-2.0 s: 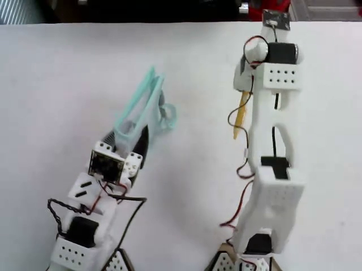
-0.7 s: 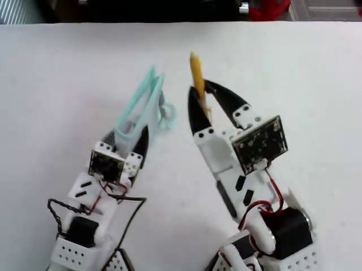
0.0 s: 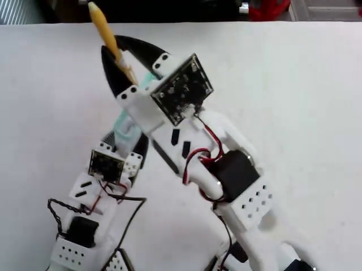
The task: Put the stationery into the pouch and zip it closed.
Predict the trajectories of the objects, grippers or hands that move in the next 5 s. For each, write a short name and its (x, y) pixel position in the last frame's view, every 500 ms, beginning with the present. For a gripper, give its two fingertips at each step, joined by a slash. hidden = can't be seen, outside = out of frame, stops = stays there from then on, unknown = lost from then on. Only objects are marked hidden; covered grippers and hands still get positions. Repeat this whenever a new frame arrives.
mesh pouch with teal zipper: (144, 113) (144, 113) (139, 113) (136, 115) (132, 118) (131, 118) (131, 118) (128, 115) (124, 111) (145, 119) (157, 122)
yellow pen: (114, 45) (122, 66) (135, 89) (136, 83) (137, 77) (137, 75) hidden hidden hidden (150, 147) (145, 142)
left gripper: (135, 121)/(148, 125) (135, 121)/(148, 125) (127, 119)/(142, 123) (124, 118)/(141, 121) (121, 117)/(139, 119) (120, 117)/(139, 118) (120, 117)/(138, 118) (117, 117)/(131, 117) (114, 115)/(127, 115) (135, 126)/(149, 133) (145, 130)/(160, 139)
right gripper: (103, 46)/(115, 36) (115, 69)/(125, 61) (127, 87)/(137, 78) (128, 82)/(139, 75) (130, 77)/(141, 71) (135, 74)/(148, 68) (157, 57)/(178, 50) (176, 70)/(199, 64) (190, 90)/(215, 81) (215, 102)/(243, 83) (213, 126)/(239, 107)

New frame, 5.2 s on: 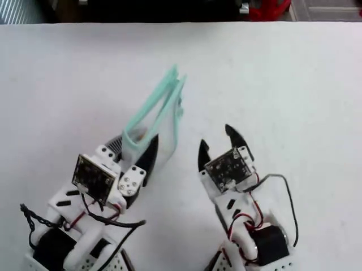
mesh pouch with teal zipper: (155, 121) (169, 129) (175, 140) (174, 145) (175, 139) (176, 131) (180, 129) (187, 133) (179, 133) (175, 141) (176, 138)
yellow pen: (141, 138) (154, 144) (159, 158) (160, 164) (162, 159) (163, 151) (166, 150) (174, 154) (169, 147) (170, 149) hidden
left gripper: (143, 128)/(158, 134) (157, 135)/(171, 143) (163, 148)/(176, 156) (161, 153)/(174, 163) (163, 148)/(175, 157) (166, 139)/(177, 147) (167, 136)/(178, 143) (177, 142)/(185, 151) (173, 135)/(180, 143) (172, 135)/(179, 143) (169, 137)/(176, 144)
right gripper: (203, 139)/(227, 124) (195, 126)/(219, 117) (199, 126)/(221, 116) (199, 126)/(211, 122) (210, 120)/(220, 118) (221, 111)/(231, 109) (225, 99)/(235, 90) (223, 87)/(234, 73) (212, 93)/(222, 78) (206, 107)/(216, 93) (172, 119)/(179, 111)

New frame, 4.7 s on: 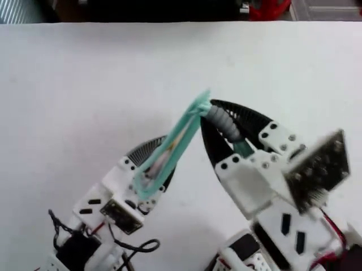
mesh pouch with teal zipper: (173, 143) (178, 134) (178, 134) (179, 134) (179, 134) (179, 134) (179, 134) stops
right gripper: (201, 114)/(211, 100) (153, 123)/(157, 118) (210, 98)/(217, 95) (239, 98)/(252, 93) (223, 123)/(244, 114) (204, 127)/(231, 118) (198, 124)/(224, 114) (196, 121)/(223, 107) (198, 118)/(223, 105) (203, 114)/(217, 106) (221, 101)/(232, 98)

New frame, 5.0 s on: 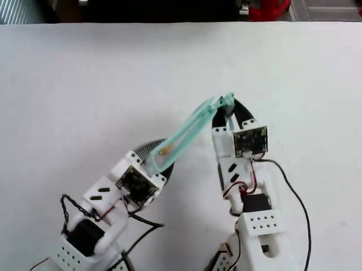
mesh pouch with teal zipper: (182, 136) (181, 135) (181, 137) (183, 137) (191, 134) (190, 134) (189, 139) (190, 139) (186, 132) (185, 132) (195, 131)
yellow pen: (165, 151) (169, 151) (178, 153) (186, 154) hidden hidden hidden (208, 136) hidden hidden hidden
left gripper: (170, 139)/(176, 147) (171, 139)/(182, 148) (167, 140)/(181, 148) (170, 141)/(185, 147) (180, 142)/(191, 146) (177, 141)/(185, 146) (171, 139)/(181, 142) (171, 141)/(180, 147) (169, 141)/(177, 147) (174, 138)/(182, 143) (182, 139)/(189, 146)
right gripper: (221, 101)/(232, 98) (223, 93)/(231, 89) (219, 92)/(228, 89) (216, 93)/(226, 90) (209, 105)/(220, 102) (189, 133)/(200, 127) (167, 171)/(179, 159) (159, 166)/(166, 157) (134, 157)/(140, 147) (105, 156)/(113, 145) (203, 99)/(211, 94)

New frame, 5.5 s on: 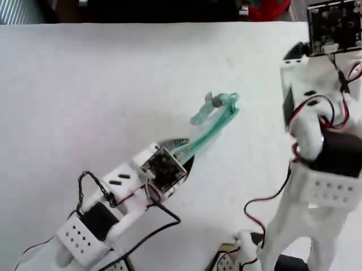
mesh pouch with teal zipper: (205, 130) (203, 134) (199, 138) (184, 147) (167, 167) (168, 189) (160, 197) (162, 199) (168, 194) (178, 193) (175, 178)
yellow pen: (186, 151) hidden hidden (157, 168) (134, 177) hidden hidden hidden (177, 182) hidden hidden
left gripper: (189, 139)/(195, 148) (184, 146)/(190, 154) (177, 151)/(183, 159) (162, 154)/(167, 165) (148, 171)/(152, 185) (151, 191)/(153, 207) (145, 200)/(145, 217) (146, 201)/(146, 219) (151, 192)/(151, 209) (164, 181)/(165, 198) (160, 153)/(172, 178)
right gripper: (300, 42)/(310, 43) (273, 87)/(282, 85) (246, 130)/(254, 126) (223, 163)/(234, 154) (202, 184)/(239, 144) (192, 191)/(223, 142) (191, 193)/(209, 152) (192, 194)/(209, 156) (193, 191)/(211, 165) (187, 193)/(204, 174) (177, 178)/(191, 160)

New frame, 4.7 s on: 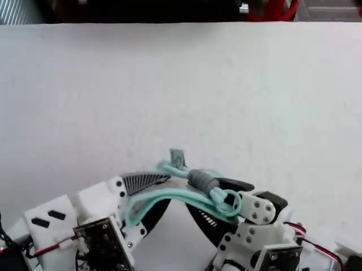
mesh pouch with teal zipper: (181, 195) (173, 165) (174, 130) (183, 104) (178, 110) (178, 120) (175, 125) (174, 128) (170, 131) (172, 134) (175, 136)
left gripper: (171, 177)/(172, 196) (156, 146)/(173, 174) (146, 149)/(171, 180) (121, 151)/(153, 178) (126, 128)/(160, 146) (151, 127)/(186, 147) (176, 130)/(206, 156) (175, 122)/(201, 142) (181, 128)/(189, 134) (187, 133)/(191, 138) (189, 135)/(193, 140)
right gripper: (183, 196)/(198, 177) (176, 164)/(188, 145) (182, 129)/(187, 110) (185, 116)/(192, 107) (182, 123)/(189, 116) (181, 133)/(188, 127) (178, 139)/(186, 133) (175, 143)/(183, 136) (169, 149)/(178, 141) (171, 153)/(179, 144) (173, 157)/(182, 146)

